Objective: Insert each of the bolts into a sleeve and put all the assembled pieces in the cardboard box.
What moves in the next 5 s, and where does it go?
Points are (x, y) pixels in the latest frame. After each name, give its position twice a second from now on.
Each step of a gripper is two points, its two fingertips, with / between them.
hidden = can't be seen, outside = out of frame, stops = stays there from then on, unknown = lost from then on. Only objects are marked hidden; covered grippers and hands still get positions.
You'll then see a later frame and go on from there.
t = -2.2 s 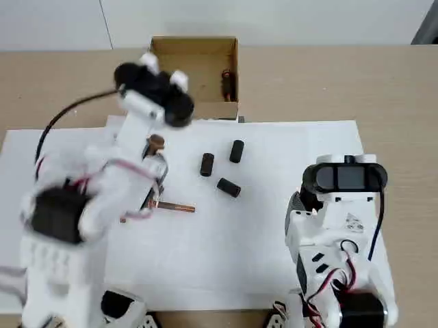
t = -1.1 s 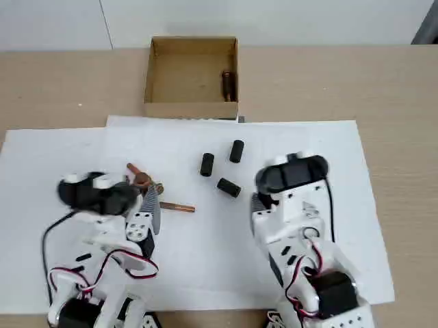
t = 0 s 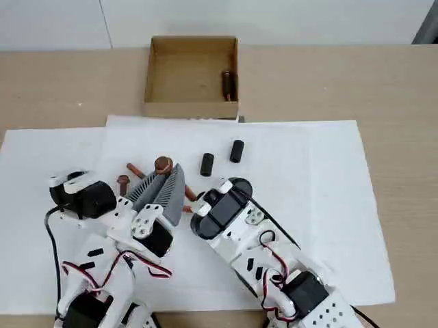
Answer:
copper bolt: (178, 181) (181, 181) (183, 187) (192, 204) (197, 208) (201, 209) (209, 179) (217, 149) (226, 119) (213, 88) hidden
black sleeve: (203, 202) (199, 202) (197, 202) (197, 207) (197, 207) (198, 206) (207, 177) (216, 148) (225, 119) hidden hidden
left gripper: (162, 170)/(178, 165) (165, 169)/(180, 163) (169, 176)/(183, 172) (178, 193)/(192, 191) (178, 194)/(194, 203) (174, 188)/(193, 208) (161, 187)/(177, 201) (147, 187)/(162, 193) (134, 186)/(146, 186) stops
right gripper: (197, 206)/(211, 193) (194, 206)/(207, 193) (192, 207)/(205, 194) (190, 211)/(204, 198) (191, 211)/(205, 198) (192, 210)/(206, 197) (199, 182)/(215, 171) (206, 153)/(224, 145) (214, 124)/(233, 118) (206, 94)/(222, 87) (207, 90)/(220, 80)

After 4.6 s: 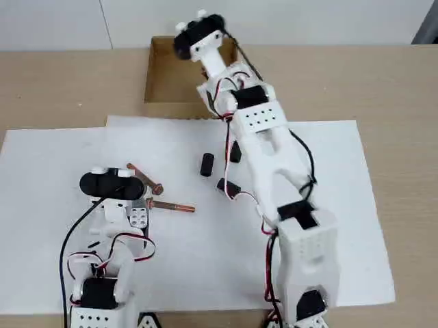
right gripper: (205, 88)/(220, 81) (207, 90)/(220, 80) (207, 90)/(220, 80) (206, 92)/(224, 79) (208, 98)/(228, 88) (213, 115)/(234, 112) (219, 133)/(241, 133) (222, 142)/(245, 143) (223, 146)/(245, 146) (224, 150)/(244, 150) (230, 150)/(245, 149)

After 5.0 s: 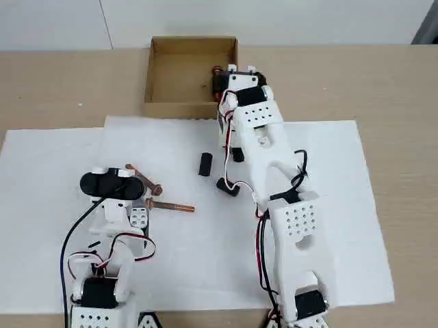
black sleeve: (237, 151) (235, 148) (248, 125) (281, 173) (298, 203) hidden hidden hidden hidden hidden hidden
left gripper: (133, 182)/(144, 182) (133, 182)/(144, 182) (133, 182)/(144, 182) (125, 184)/(135, 184) (110, 183)/(121, 183) (109, 181)/(122, 181) (115, 177)/(130, 177) (116, 178)/(135, 179) (115, 178)/(135, 179) (114, 184)/(134, 185) (118, 187)/(132, 189)
right gripper: (230, 150)/(245, 149) (227, 147)/(242, 146) (239, 122)/(256, 124) (272, 168)/(289, 172) (289, 200)/(306, 206) (289, 209)/(305, 216) (287, 213)/(303, 221) stops

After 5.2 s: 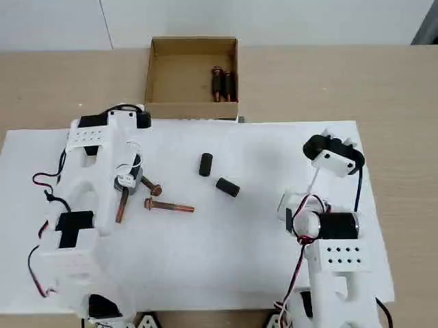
copper bolt: (124, 199) (114, 190) (103, 181) (116, 178) (159, 176) (182, 169) (188, 169) (196, 173) (204, 179) (211, 189) (217, 193)
black sleeve: hidden hidden hidden (293, 192) (256, 189) (224, 190) (220, 193) stops
left gripper: (120, 186)/(131, 189) (109, 179)/(121, 180) (98, 172)/(110, 172) (109, 169)/(122, 166) (147, 167)/(161, 162) (165, 160)/(181, 156) (170, 161)/(186, 155) (179, 164)/(194, 160) (187, 170)/(203, 166) (193, 178)/(209, 177) (195, 182)/(215, 187)
right gripper: (287, 213)/(303, 221) (289, 204)/(307, 208) (291, 195)/(310, 195) (282, 188)/(301, 184) (248, 188)/(264, 181) (217, 194)/(231, 181) (212, 196)/(225, 182) (211, 194)/(224, 180) stops

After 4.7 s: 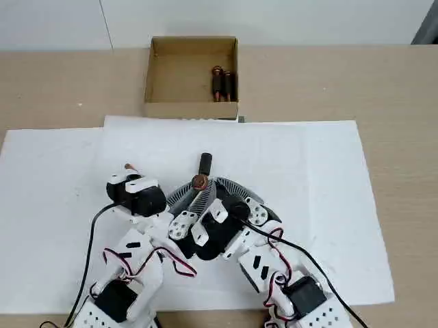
copper bolt: (214, 193) (219, 194) (223, 195) (223, 195) hidden (244, 170) (229, 97) hidden hidden hidden hidden
black sleeve: (222, 193) (223, 194) (224, 194) (224, 194) hidden (244, 171) hidden hidden hidden hidden hidden
left gripper: (196, 182)/(212, 181) (195, 181)/(217, 191) (190, 178)/(223, 192) (154, 170)/(162, 172) (139, 180)/(148, 180) stops
right gripper: (210, 194)/(221, 178) (210, 194)/(222, 178) (211, 195)/(222, 177) (216, 196)/(229, 180) (237, 196)/(254, 185) (233, 177)/(252, 169) (222, 109)/(239, 102) (213, 87)/(228, 79) (205, 94)/(220, 85) (202, 97)/(219, 86) (198, 100)/(218, 88)

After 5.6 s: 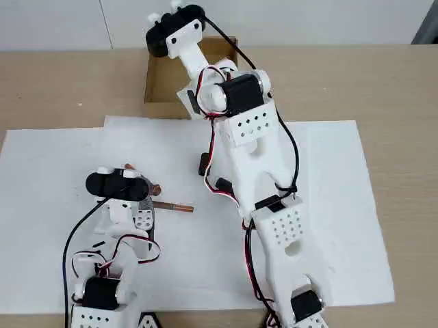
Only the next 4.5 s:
black sleeve: (228, 187) (228, 187) (228, 187) (228, 187) hidden hidden hidden (270, 165) (302, 196) (317, 203)
left gripper: (138, 181)/(146, 181) (138, 181)/(146, 181) (138, 181)/(146, 181) (138, 181)/(146, 181) (138, 181)/(146, 181) (138, 183)/(147, 183) (140, 185)/(149, 185) (141, 187)/(150, 187) (128, 191)/(137, 192) (106, 173)/(116, 172)
right gripper: (193, 105)/(214, 94) (204, 143)/(224, 133) (214, 179)/(230, 167) (220, 191)/(232, 176) (223, 193)/(232, 180) (234, 187)/(244, 176) (246, 180)/(260, 170) (258, 172)/(276, 164) (292, 201)/(312, 196) (305, 207)/(325, 204)

